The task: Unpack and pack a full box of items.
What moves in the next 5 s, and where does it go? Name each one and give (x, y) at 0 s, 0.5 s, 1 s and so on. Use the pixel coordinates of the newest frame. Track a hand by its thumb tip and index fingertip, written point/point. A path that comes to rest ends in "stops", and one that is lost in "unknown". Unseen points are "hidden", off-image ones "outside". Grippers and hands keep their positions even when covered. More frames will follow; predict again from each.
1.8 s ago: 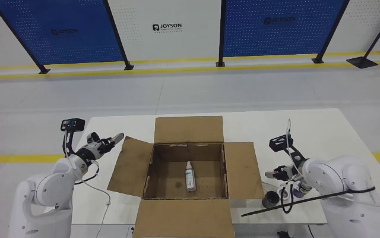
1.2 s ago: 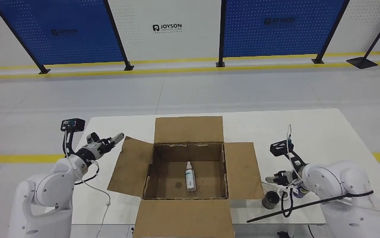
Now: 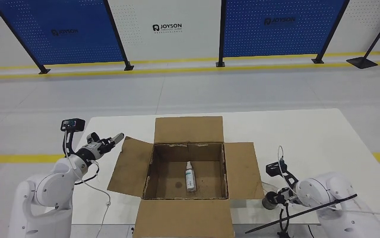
dark cylindrical cup: (271, 200) (271, 202) (272, 196) (268, 170) (229, 171) (197, 193) (201, 167) (194, 171) (188, 175) (181, 179) (181, 180)
right robot hand: (268, 198)/(278, 193) (269, 203)/(274, 196) (272, 196)/(274, 189) (274, 171)/(274, 162) (240, 173)/(235, 160) (208, 190)/(198, 177) (207, 168)/(207, 156) (198, 172)/(199, 161) (188, 175)/(192, 167) (179, 178)/(185, 172) (172, 173)/(181, 167)

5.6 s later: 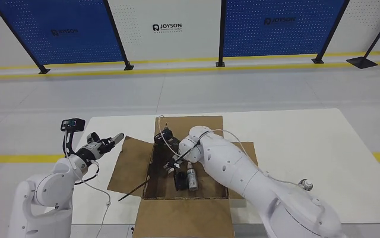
blue aerosol can: (302, 189) (302, 189) (302, 189) (302, 189) (302, 189) (302, 189) (302, 189) (304, 186) (308, 180) (311, 174) (304, 161)
right robot hand: (164, 167)/(176, 161) (166, 142)/(180, 137) (172, 146)/(191, 145) (250, 133)/(282, 130) (302, 131)/(341, 129) (309, 150)/(344, 150) (304, 174)/(334, 173) (301, 185)/(325, 182) (303, 179)/(321, 173) (304, 173)/(316, 164) (293, 157)/(303, 146)

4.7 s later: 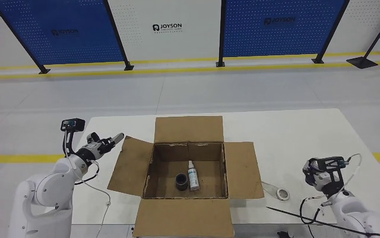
blue aerosol can: (313, 171) (279, 172) (253, 194) (258, 171) (264, 148) (244, 151) (209, 160) (199, 167) (204, 174) (208, 174) (211, 171)
right robot hand: (305, 170)/(314, 160) (266, 166)/(276, 155) (237, 187)/(246, 175) (244, 164)/(253, 153) (253, 140)/(262, 132) (234, 146)/(243, 137) (201, 158)/(209, 149) (188, 164)/(198, 157) (188, 168)/(202, 161) (190, 159)/(208, 155) (211, 154)/(226, 149)

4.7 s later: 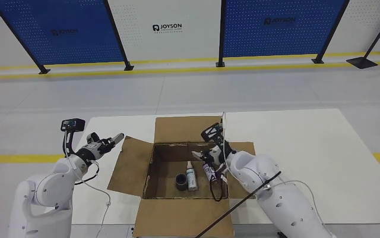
white tape roll: hidden (283, 194) (283, 194) (283, 194) (283, 194) (283, 194) (283, 194) (282, 194) (281, 195) (294, 167) (248, 171)
right robot hand: (192, 152)/(210, 149) (223, 155)/(237, 149) (231, 159)/(245, 152) (278, 148)/(292, 142) (279, 173)/(293, 167) (280, 193)/(293, 186) (279, 194)/(290, 187) (278, 195)/(287, 188) (277, 196)/(286, 189) (292, 168)/(299, 161) (246, 173)/(252, 162)

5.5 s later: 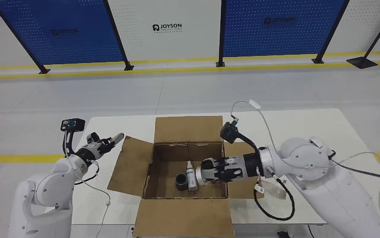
white tape roll: (201, 176) (181, 174) (183, 171) (181, 181) (176, 187) (172, 190) stops
right robot hand: (201, 177)/(205, 163) (181, 174)/(187, 161) (184, 170)/(189, 159) (179, 181)/(182, 171) (174, 186)/(177, 176) (166, 171)/(172, 163) (179, 154)/(185, 146) (205, 142)/(210, 134) (227, 143)/(232, 135) (244, 161)/(249, 155) (239, 166)/(242, 158)

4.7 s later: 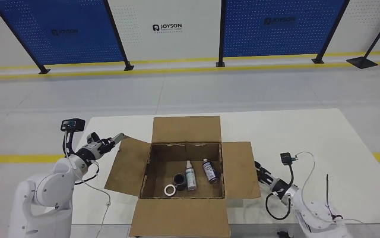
left robot hand: (123, 134)/(93, 135) (123, 134)/(93, 135) (123, 134)/(93, 135) (121, 135)/(91, 136) (100, 155)/(66, 154) (111, 162)/(84, 154) (130, 159)/(106, 149) (160, 167)/(137, 151) (163, 173)/(141, 156) (163, 169)/(139, 154) (161, 170)/(138, 154)
right robot hand: (251, 168)/(255, 163) (230, 164)/(233, 155) (197, 177)/(201, 168) (197, 168)/(200, 160) (218, 153)/(224, 145) (213, 161)/(219, 153) (222, 153)/(228, 145) (232, 145)/(239, 137) (245, 130)/(252, 123) (235, 129)/(240, 123) (225, 132)/(230, 126)

